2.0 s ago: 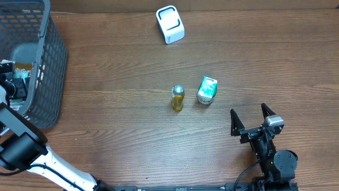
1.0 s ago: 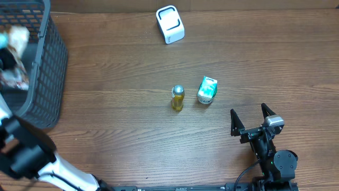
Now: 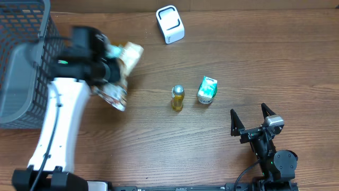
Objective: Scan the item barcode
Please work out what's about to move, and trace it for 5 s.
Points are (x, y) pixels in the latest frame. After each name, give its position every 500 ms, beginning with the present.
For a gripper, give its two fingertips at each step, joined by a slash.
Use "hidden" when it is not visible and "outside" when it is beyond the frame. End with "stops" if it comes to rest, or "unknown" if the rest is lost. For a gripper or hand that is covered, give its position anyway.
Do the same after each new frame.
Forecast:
brown and cream snack pouch: (118, 76) (127, 83) (136, 91) (143, 97) stops
long teal wrapped packet: (111, 60) (121, 72) (132, 84) (141, 93) stops
robot's left gripper: (113, 75)/(121, 73) (141, 95)/(148, 95) (134, 99)/(157, 96) (124, 78)/(150, 74) (106, 64)/(134, 59) stops

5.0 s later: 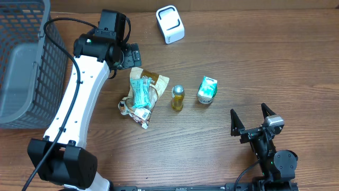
robot's right gripper: (234, 111)/(261, 105) (234, 111)/(261, 105) (234, 111)/(261, 105) (234, 111)/(261, 105) (229, 114)/(254, 106) (240, 108)/(268, 101) (230, 96)/(256, 96) (221, 98)/(243, 100) (220, 96)/(243, 98) (216, 94)/(236, 96) (214, 94)/(233, 96)

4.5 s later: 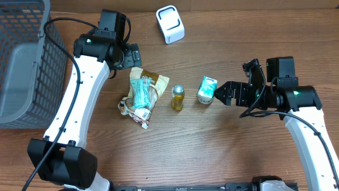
small teal tissue pack: (208, 88) (208, 88) (208, 88) (208, 88) (208, 88) (208, 88) (208, 88) (208, 88) (208, 88) (206, 94) (203, 102)
robot's right gripper: (216, 94)/(236, 96) (214, 94)/(233, 96) (215, 94)/(234, 96) (215, 93)/(235, 95) (214, 94)/(234, 97) (214, 92)/(236, 97) (209, 84)/(226, 88) (208, 89)/(218, 92) (213, 91)/(213, 91) (210, 94)/(210, 94) (206, 103)/(206, 103)

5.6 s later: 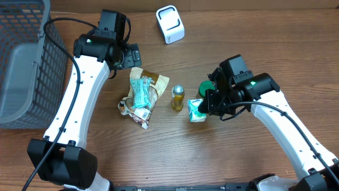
small teal tissue pack: (197, 110) (185, 118) (179, 124) (174, 130) (172, 133) stops
robot's right gripper: (201, 110)/(201, 110) (188, 118)/(188, 118) (172, 125)/(172, 125) (165, 122)/(177, 123) (163, 97)/(183, 94) (163, 96)/(183, 94) (167, 94)/(185, 92) stops

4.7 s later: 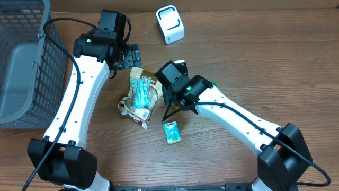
bottle of yellow liquid: (178, 98) (178, 98) (178, 98) (178, 98) (178, 98) (178, 98) (193, 99) (211, 101) (210, 103) (209, 104) (208, 105)
robot's right gripper: (169, 93)/(186, 90) (168, 93)/(185, 90) (168, 92)/(184, 89) (168, 91)/(184, 88) (170, 92)/(183, 90) (176, 93)/(182, 92) (190, 81)/(196, 81) (218, 90)/(223, 90) (216, 93)/(220, 93) stops

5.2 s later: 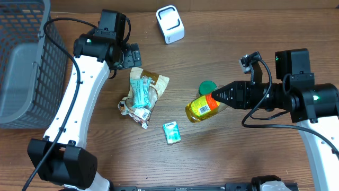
bottle of yellow liquid: (208, 105) (208, 107) (206, 109) (206, 109) (206, 109) (206, 110) (210, 110) (212, 111) stops
robot's right gripper: (216, 95)/(220, 95) (216, 96)/(220, 95) (213, 99)/(217, 98) (213, 99)/(217, 98) (213, 98)/(217, 97) (213, 99)/(217, 99) (216, 99)/(220, 98) (218, 100)/(223, 99) stops

